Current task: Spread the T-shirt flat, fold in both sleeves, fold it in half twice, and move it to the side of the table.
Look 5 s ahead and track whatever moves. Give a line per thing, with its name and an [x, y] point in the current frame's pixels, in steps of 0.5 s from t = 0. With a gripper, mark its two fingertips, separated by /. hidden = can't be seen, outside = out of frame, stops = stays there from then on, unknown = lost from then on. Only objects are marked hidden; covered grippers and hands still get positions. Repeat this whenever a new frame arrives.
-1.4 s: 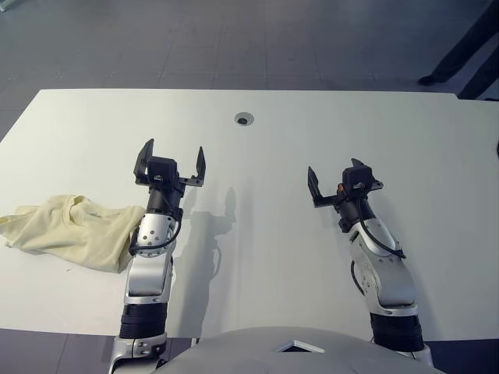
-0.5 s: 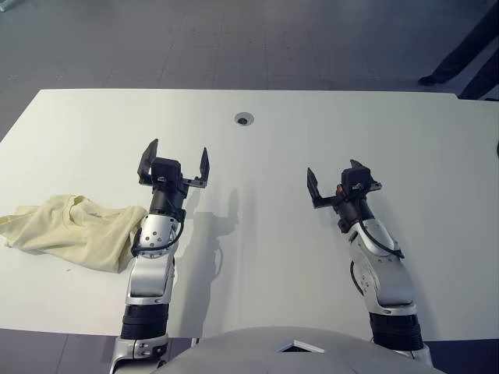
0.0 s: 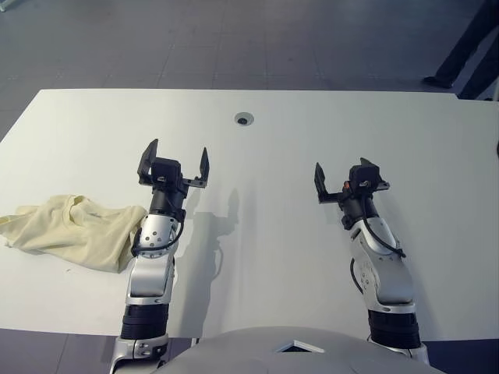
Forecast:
pale yellow T-shirt: [80, 231] [80, 231] [80, 231] [92, 228] [146, 212] [215, 206] [224, 207] [249, 209] [265, 213] stops
left gripper: [157, 139]/[205, 146] [117, 171]/[168, 179] [77, 203]/[131, 211] [74, 214]/[125, 227] [145, 192]/[187, 213] [207, 174]/[247, 198] [167, 135]/[213, 155] [145, 145]/[188, 168] [213, 142]/[237, 171] [238, 159]/[248, 188] [240, 171]/[247, 193]
right gripper: [317, 162]/[361, 157] [319, 164]/[363, 159] [321, 165]/[366, 162] [323, 166]/[368, 163] [323, 164]/[367, 159] [287, 183]/[323, 158] [280, 222]/[303, 188] [313, 222]/[330, 184] [331, 218]/[349, 178] [300, 206]/[312, 177] [303, 206]/[310, 191]

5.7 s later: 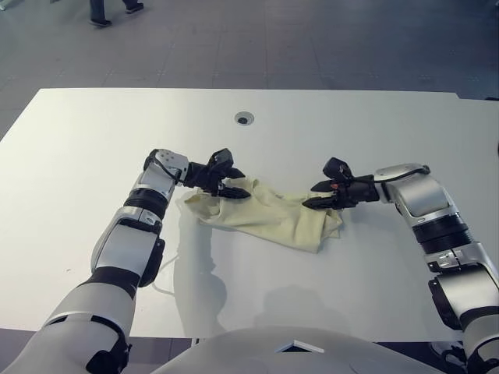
pale yellow T-shirt: [265, 213] [265, 213] [265, 208] [266, 149] [266, 150] [269, 186] [270, 196] [270, 196] [271, 195] stops
left gripper: [246, 176]/[251, 195] [242, 182]/[246, 190] [237, 173]/[239, 177] [216, 115]/[219, 120] [209, 129]/[212, 134] [213, 182]/[216, 186] [216, 198]/[219, 203] [217, 201]/[219, 205] [232, 195]/[235, 212] [250, 188]/[255, 221] [266, 194]/[272, 226]
right gripper: [302, 203]/[310, 189] [307, 202]/[315, 193] [307, 192]/[316, 185] [309, 122]/[319, 114] [305, 132]/[314, 123] [308, 181]/[313, 173] [312, 194]/[317, 186] [312, 194]/[320, 185] [314, 190]/[321, 177] [316, 184]/[321, 168] [312, 185]/[319, 159]

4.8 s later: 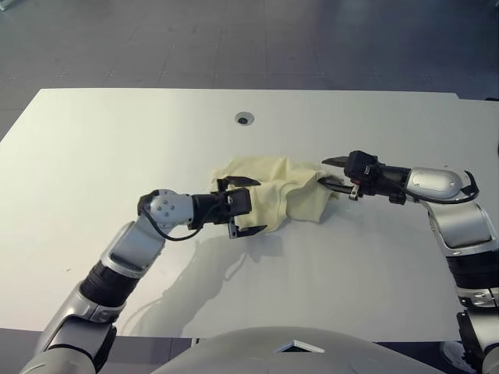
pale yellow T-shirt: [273, 192] [270, 191] [267, 190] [267, 190] [266, 191] [266, 191] [264, 190] [270, 169] [257, 122] [257, 98] [258, 122]
left gripper: [261, 184]/[267, 226] [272, 210]/[279, 227] [278, 214]/[281, 220] [279, 214]/[282, 220] [282, 218]/[285, 222] [285, 221]/[288, 225] [266, 214]/[268, 219] [233, 147]/[237, 151] [201, 62]/[205, 67] [195, 34]/[198, 38] [199, 95]/[202, 98]
right gripper: [317, 181]/[321, 162] [304, 192]/[317, 153] [310, 203]/[320, 164] [313, 198]/[317, 171] [316, 198]/[315, 180] [319, 197]/[313, 189] [319, 196]/[313, 189] [322, 138]/[316, 129] [326, 73]/[323, 63] [320, 43]/[317, 33] [322, 93]/[318, 85]

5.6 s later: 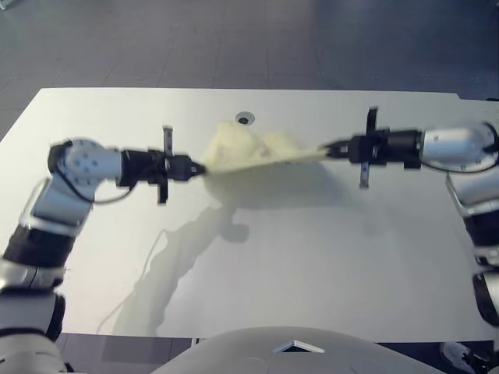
pale yellow T-shirt: [259, 151] [263, 186] [267, 222] [271, 257] [271, 253] [271, 248] [271, 244] [269, 242] [268, 241] stops
left gripper: [204, 168]/[207, 171] [204, 159]/[210, 173] [204, 151]/[214, 176] [204, 143]/[218, 178] [202, 131]/[214, 169] [200, 120]/[210, 159] [198, 108]/[207, 149] [195, 118]/[206, 156] [192, 127]/[205, 164] [199, 118]/[211, 157] [205, 107]/[215, 146]
right gripper: [324, 154]/[320, 147] [314, 157]/[317, 141] [304, 159]/[314, 134] [293, 162]/[312, 127] [299, 157]/[319, 123] [305, 152]/[326, 119] [311, 146]/[334, 115] [310, 147]/[333, 115] [309, 148]/[332, 116] [308, 145]/[334, 115] [311, 129]/[342, 100]

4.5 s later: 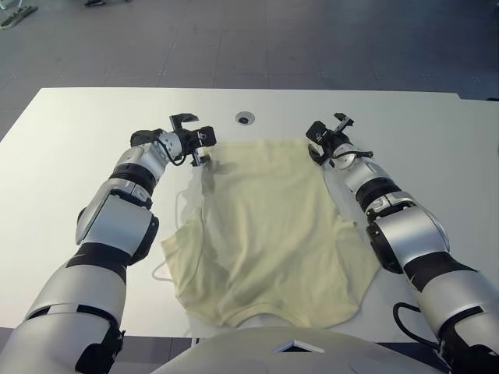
pale yellow T-shirt: [267, 239] [267, 238] [267, 238] [267, 238] [268, 232] [270, 197] stops
left gripper: [199, 118]/[211, 157] [205, 107]/[215, 146] [168, 127]/[195, 161] [160, 209]/[192, 238] [183, 195]/[207, 232] [185, 167]/[206, 202] [164, 149]/[195, 182] [155, 162]/[188, 186] [154, 197]/[183, 206] [155, 215]/[181, 216] [159, 208]/[183, 210]
right gripper: [308, 145]/[334, 115] [311, 129]/[342, 100] [327, 146]/[366, 129] [333, 199]/[367, 178] [310, 199]/[337, 164] [310, 173]/[336, 143] [310, 151]/[345, 119] [324, 163]/[356, 139] [347, 198]/[369, 188] [361, 219]/[378, 217] [360, 219]/[379, 219]

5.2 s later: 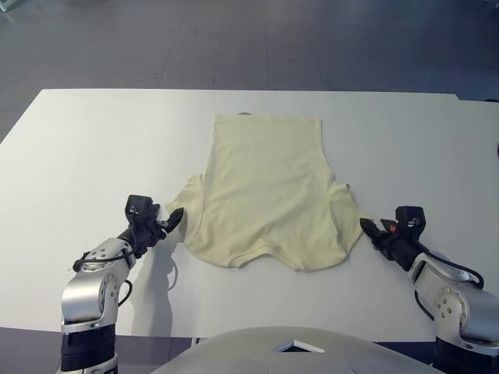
left gripper: [161, 206]/[184, 208] [175, 203]/[184, 204] [179, 192]/[185, 192] [218, 196]/[224, 199] [209, 181]/[221, 193] [199, 166]/[219, 188] [200, 173]/[217, 203] [209, 195]/[215, 231] [218, 217]/[214, 259] [220, 231]/[217, 254] [222, 246]/[220, 249]
right gripper: [360, 219]/[380, 220] [357, 218]/[363, 218] [355, 206]/[360, 207] [324, 206]/[330, 206] [329, 199]/[342, 193] [335, 192]/[355, 180] [337, 204]/[353, 184] [337, 230]/[340, 200] [337, 256]/[327, 217] [332, 253]/[326, 232] [327, 249]/[324, 247]

